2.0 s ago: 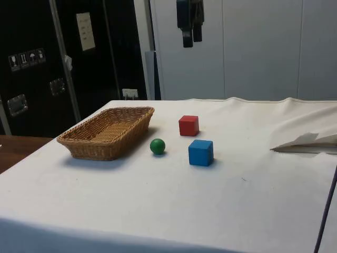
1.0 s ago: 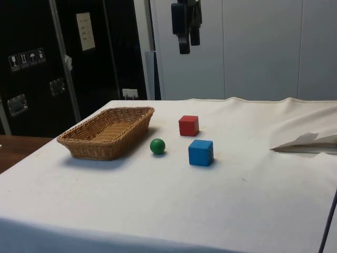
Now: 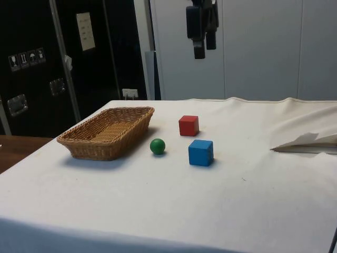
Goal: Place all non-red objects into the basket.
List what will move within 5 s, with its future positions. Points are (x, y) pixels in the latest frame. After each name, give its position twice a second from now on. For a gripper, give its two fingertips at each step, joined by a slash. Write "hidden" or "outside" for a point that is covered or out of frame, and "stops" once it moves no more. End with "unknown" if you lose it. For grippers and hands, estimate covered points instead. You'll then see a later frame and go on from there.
black robot gripper: (200, 57)/(211, 49) (213, 63)/(224, 54) (198, 76)/(211, 66) (192, 92)/(203, 81) (189, 106)/(198, 94) (193, 112)/(202, 102) (194, 118)/(204, 107) (196, 122)/(205, 111) (195, 125)/(205, 114) (194, 129)/(204, 117) (191, 135)/(202, 123)

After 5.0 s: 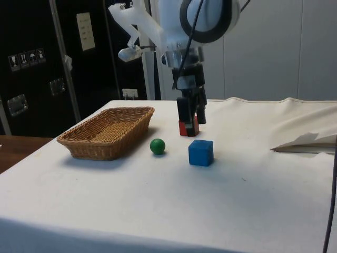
blue cube: (201, 153) (201, 153) (201, 153) (201, 153) (201, 153) (199, 151) (198, 149) (197, 143) (195, 125) (195, 119) (179, 114)
black robot gripper: (191, 135)/(202, 123) (189, 141)/(200, 128) (190, 144)/(201, 130) (191, 149)/(202, 134) (191, 157)/(203, 142) (191, 155)/(202, 142) (192, 154)/(200, 143) (192, 149)/(199, 139) (190, 130)/(197, 121) (190, 124)/(197, 114) (173, 119)/(181, 110)

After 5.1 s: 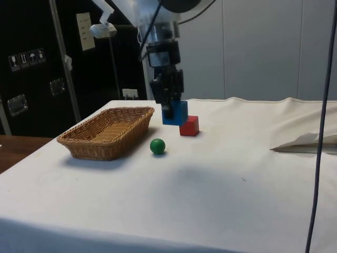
blue cube: (175, 113) (156, 111) (137, 111) (122, 111) (117, 118) (112, 125) (110, 126) (108, 129) stops
black robot gripper: (169, 118)/(177, 109) (150, 116)/(158, 107) (130, 115)/(139, 106) (116, 116)/(125, 107) (111, 122)/(120, 114) (106, 128)/(115, 120) (103, 130)/(113, 122) (98, 129)/(115, 117) (94, 118)/(111, 110) (96, 106)/(113, 98) (98, 93)/(115, 86)

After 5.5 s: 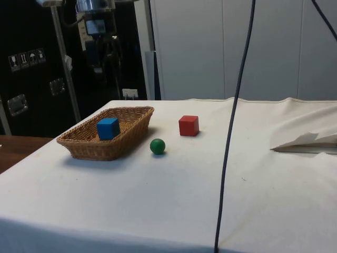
black robot gripper: (101, 81)/(117, 75) (100, 80)/(116, 74) (98, 81)/(113, 74) (99, 78)/(114, 72) (111, 62)/(126, 60) (118, 58)/(133, 55) (124, 57)/(139, 54) (130, 63)/(145, 60) (132, 82)/(146, 75) (137, 99)/(149, 90) (141, 118)/(153, 107)

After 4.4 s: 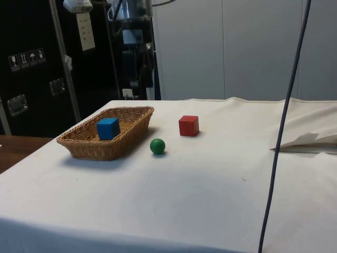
green ball: (157, 147) (157, 147) (157, 147) (157, 147) (157, 147) (157, 147) (158, 147) (158, 147) (158, 144) (160, 132) (162, 118)
black robot gripper: (136, 95)/(148, 86) (141, 115)/(152, 104) (144, 131)/(155, 118) (147, 136)/(157, 123) (151, 142)/(160, 129) (152, 147)/(162, 133) (154, 152)/(162, 138) (155, 155)/(160, 145) (156, 153)/(160, 144) (157, 141)/(162, 132) (159, 128)/(164, 119)

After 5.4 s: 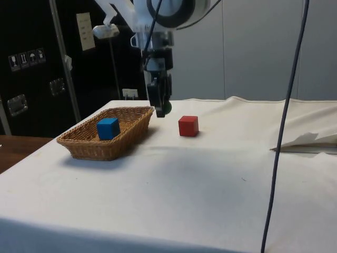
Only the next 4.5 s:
green ball: (164, 108) (156, 96) (149, 84) (138, 82) (125, 85) (124, 92) (124, 100) (123, 105) (123, 107) (123, 111)
black robot gripper: (161, 116)/(165, 108) (153, 105)/(158, 97) (145, 93)/(151, 86) (134, 90)/(141, 83) (120, 94)/(128, 87) (119, 100)/(126, 93) (119, 107)/(126, 102) (118, 112)/(125, 106) (119, 114)/(125, 108) (119, 118)/(125, 112)

